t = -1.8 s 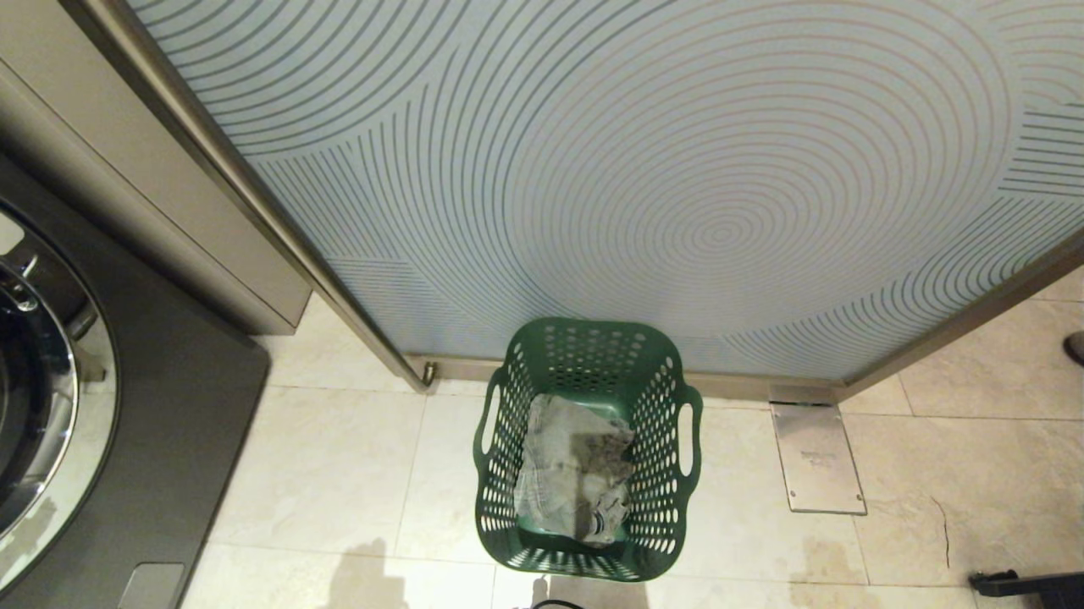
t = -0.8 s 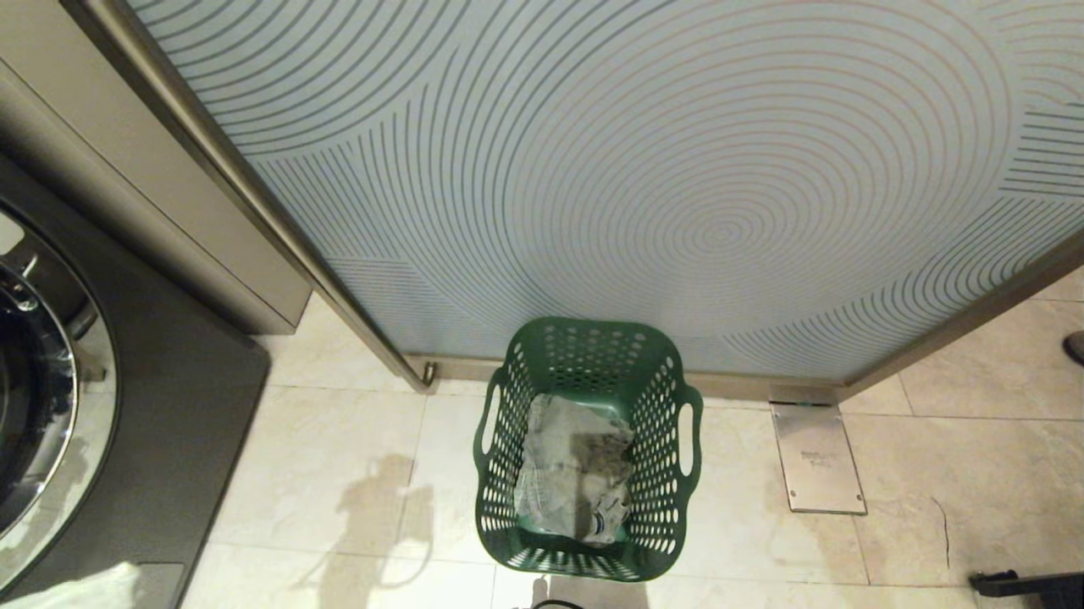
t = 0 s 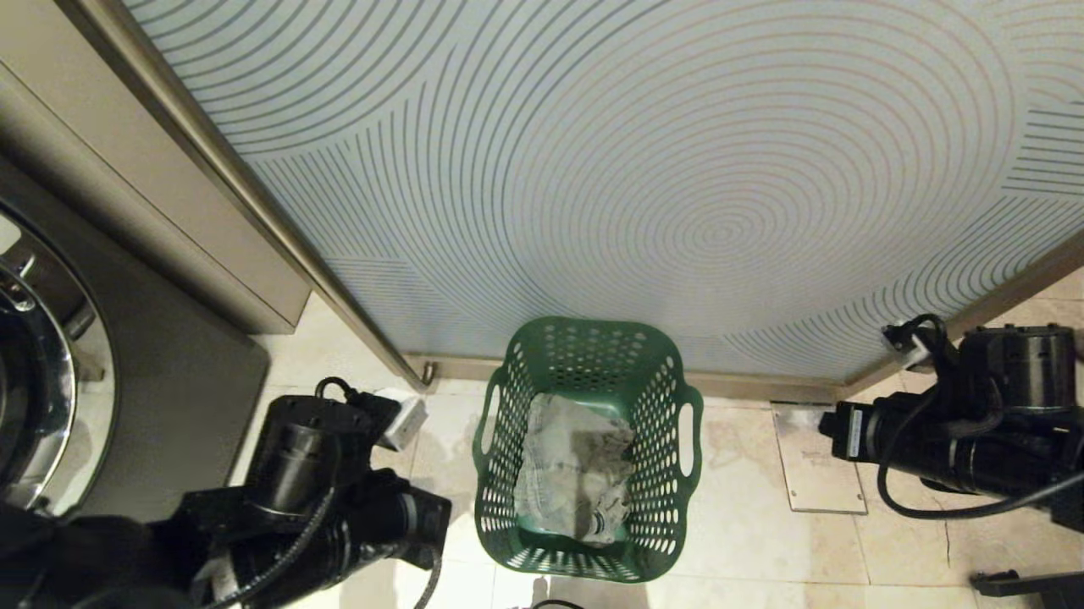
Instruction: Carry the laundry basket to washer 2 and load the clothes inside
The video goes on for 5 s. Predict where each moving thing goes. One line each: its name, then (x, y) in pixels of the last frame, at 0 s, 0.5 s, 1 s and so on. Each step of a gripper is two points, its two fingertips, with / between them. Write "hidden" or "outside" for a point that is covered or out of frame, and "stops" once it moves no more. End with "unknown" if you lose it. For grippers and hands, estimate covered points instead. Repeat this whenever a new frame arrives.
robot's left gripper: (434, 485)/(466, 498) (441, 485)/(504, 505) (468, 472)/(538, 492) (472, 442)/(540, 461) (455, 408)/(517, 422) (460, 422)/(518, 436) (463, 429)/(520, 443) (469, 404)/(527, 415) (464, 406)/(520, 417) (467, 418)/(521, 430) (465, 420)/(519, 432)
robot's right gripper: (793, 413)/(812, 415) (726, 425)/(770, 434) (701, 425)/(753, 435) (687, 431)/(742, 441) (674, 426)/(730, 435) (664, 431)/(719, 439) (658, 432)/(712, 440) (658, 437)/(712, 445) (652, 440)/(706, 448) (644, 444)/(697, 450) (634, 438)/(687, 441)

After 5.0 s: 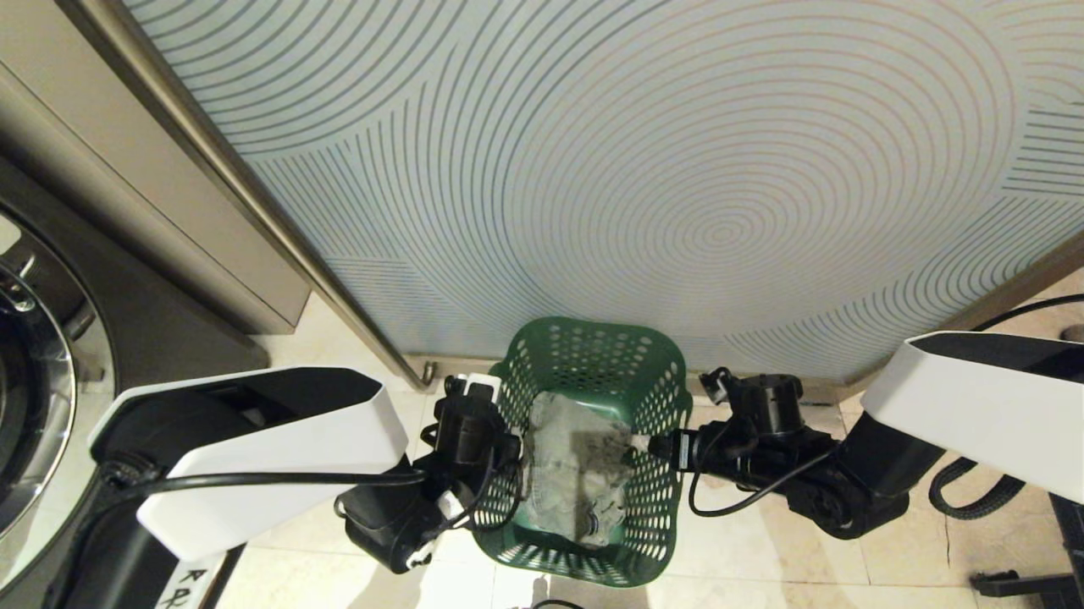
robot's left gripper: (465, 420)/(519, 432) (463, 416)/(518, 428) (463, 421)/(518, 433) (473, 419)/(528, 433) (480, 426)/(535, 444) (494, 442)/(546, 463) (502, 439)/(553, 460) (505, 436)/(556, 457) (504, 436)/(555, 456) (512, 438)/(544, 450) (524, 443)/(533, 446)
robot's right gripper: (634, 438)/(687, 441) (610, 428)/(664, 428) (613, 442)/(667, 442) (612, 444)/(665, 443) (611, 443)/(664, 442) (607, 435)/(659, 434) (603, 433)/(654, 432) (603, 433)/(654, 431) (603, 429)/(654, 429) (614, 428)/(645, 428) (626, 428)/(634, 428)

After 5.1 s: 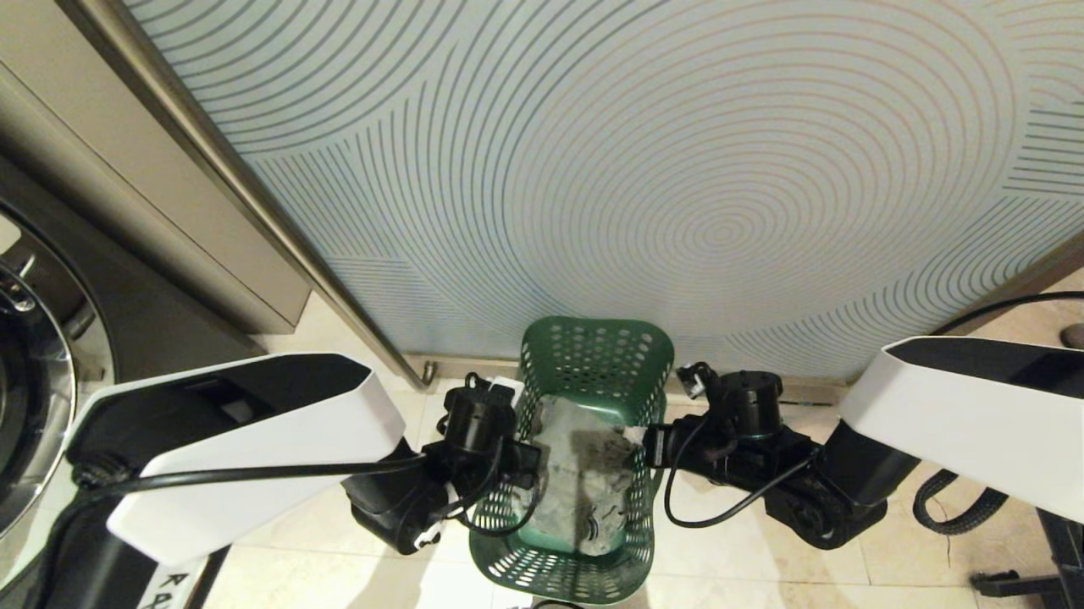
green laundry basket: (576, 458) (571, 454) (569, 455) (567, 457) (567, 457) (567, 457) (567, 458) (567, 463) (567, 465) (567, 486) (572, 487)
robot's left gripper: (524, 443)/(533, 446) (518, 443)/(528, 446) (508, 431)/(519, 434) (499, 447)/(509, 450) (501, 443)/(511, 446) (502, 437)/(513, 441) (506, 439)/(516, 443) (504, 446)/(515, 450) (504, 448)/(514, 452) (497, 467)/(508, 471) (501, 477)/(507, 479)
robot's right gripper: (626, 427)/(634, 427) (623, 405)/(631, 405) (636, 407)/(645, 408) (625, 402)/(635, 402) (624, 398)/(634, 399) (616, 404)/(626, 404) (607, 402)/(617, 402) (598, 403)/(608, 402) (594, 399)/(605, 399) (593, 405)/(604, 405) (587, 413)/(597, 412)

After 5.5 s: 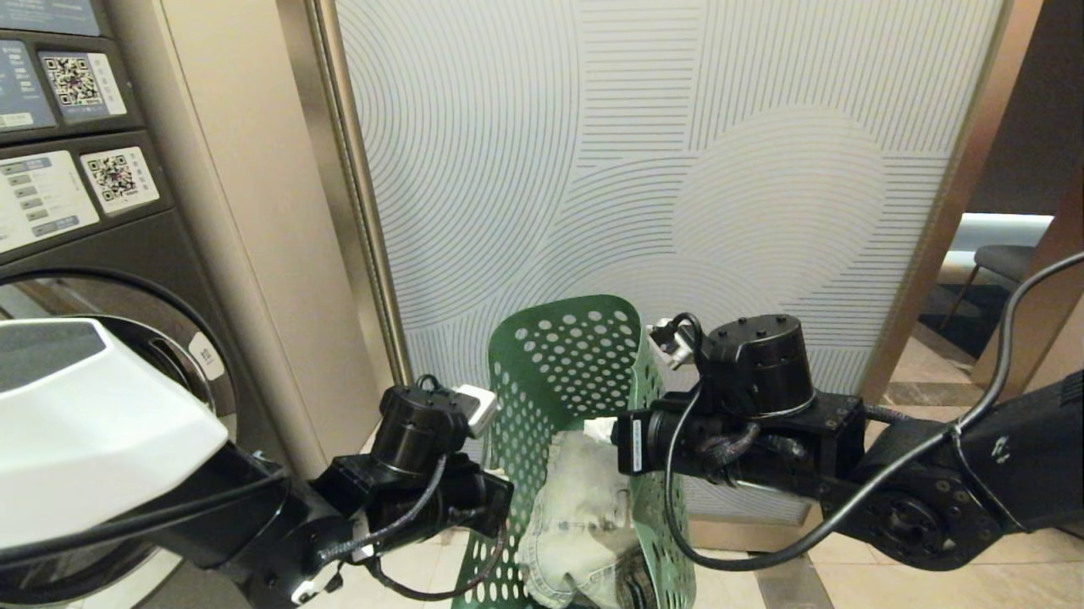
green laundry basket: (578, 487) (575, 486) (573, 486) (572, 486) (572, 487) (572, 489) (573, 491) (576, 493) (581, 494) (587, 495) (603, 499)
robot's left gripper: (503, 478)/(509, 480) (504, 475)/(509, 477) (502, 474)/(508, 476) (502, 473)/(508, 475) (502, 473)/(508, 476) (505, 471)/(511, 474) (511, 466)/(517, 468) (512, 465)/(518, 468) (514, 467)/(519, 470) (524, 470)/(530, 472) (563, 495)/(569, 499)
robot's right gripper: (587, 421)/(597, 419) (584, 414)/(594, 412) (583, 416)/(593, 414) (583, 418)/(593, 416) (584, 419)/(594, 417) (585, 423)/(595, 421) (588, 429)/(598, 427) (591, 430)/(601, 428) (592, 431)/(602, 428) (606, 440)/(617, 438) (631, 460)/(641, 457)

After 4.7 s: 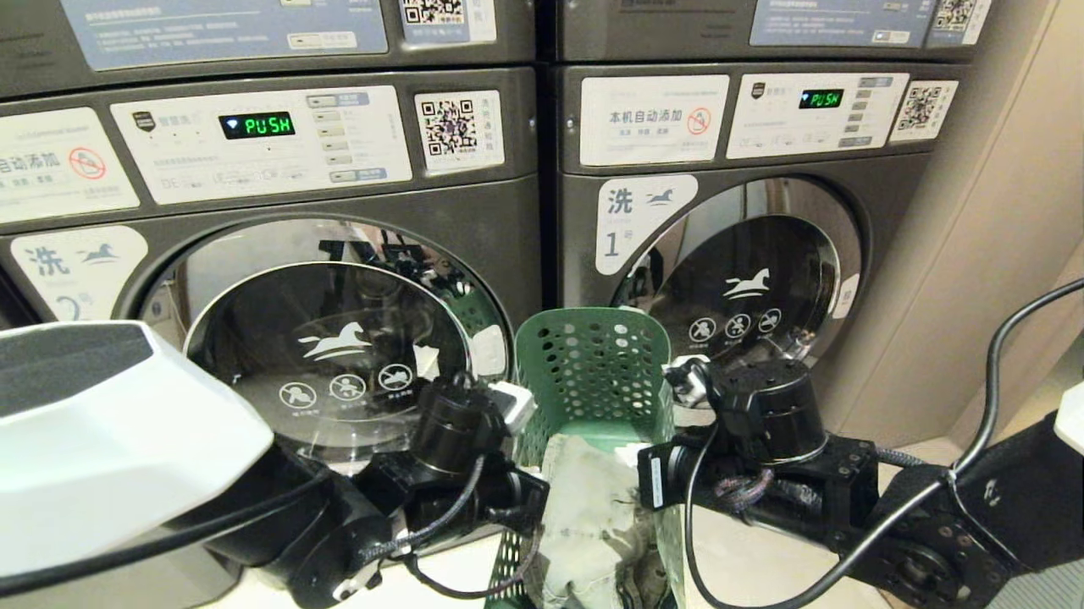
green laundry basket: (589, 496) (615, 503) (637, 504) (664, 500) (686, 505) (699, 509) (694, 502) (682, 498) (670, 487) stops
robot's left gripper: (540, 476)/(546, 479) (579, 506)/(585, 509) (612, 517)/(618, 521) (646, 514)/(653, 517) (666, 525)/(672, 529) (687, 520)/(694, 524) (688, 524)/(694, 527) (681, 522)/(687, 525) (664, 513)/(670, 516) (651, 505)/(657, 508) (651, 504)/(657, 507)
robot's right gripper: (618, 448)/(629, 445) (643, 467)/(654, 464) (673, 476)/(684, 473) (699, 459)/(711, 457) (728, 471)/(740, 469) (737, 471)/(749, 470) (725, 455)/(736, 454) (710, 461)/(720, 459) (692, 447)/(701, 445) stops

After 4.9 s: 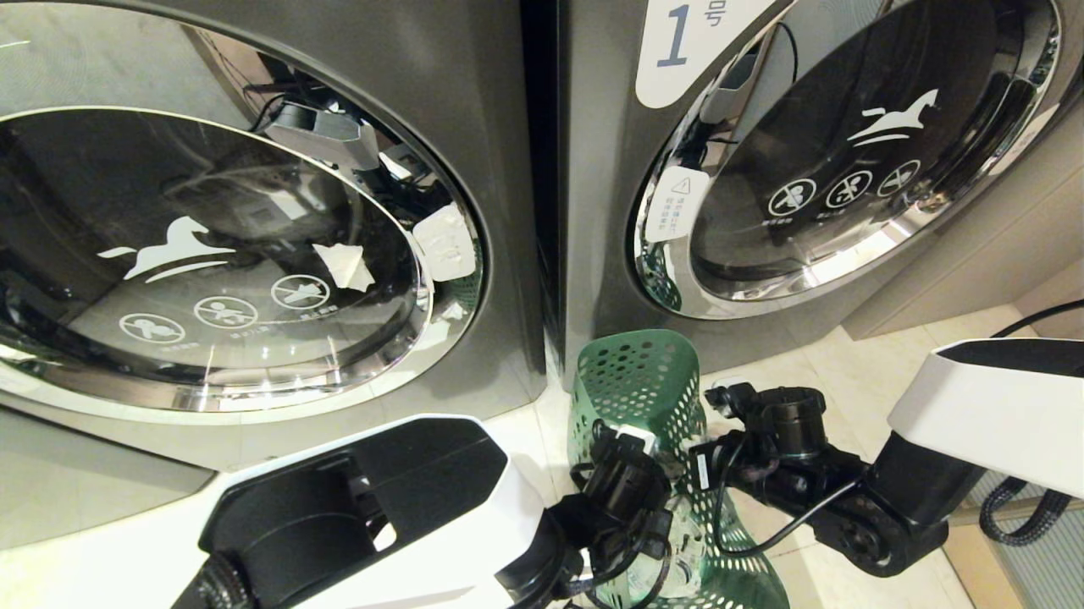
robot's left gripper: (651, 504)/(657, 507) (648, 493)/(676, 506) (611, 493)/(665, 518) (572, 483)/(630, 508) (560, 477)/(622, 504) (554, 468)/(608, 488) (567, 455)/(570, 456) (396, 412)/(399, 412) (143, 527)/(147, 525) outside outside
robot's right gripper: (684, 442)/(694, 440) (673, 450)/(707, 441) (670, 460)/(722, 447) (672, 468)/(732, 452) (672, 467)/(734, 450) (690, 470)/(741, 457) (733, 465)/(736, 464) (810, 489)/(813, 489) (924, 524)/(928, 524) outside outside

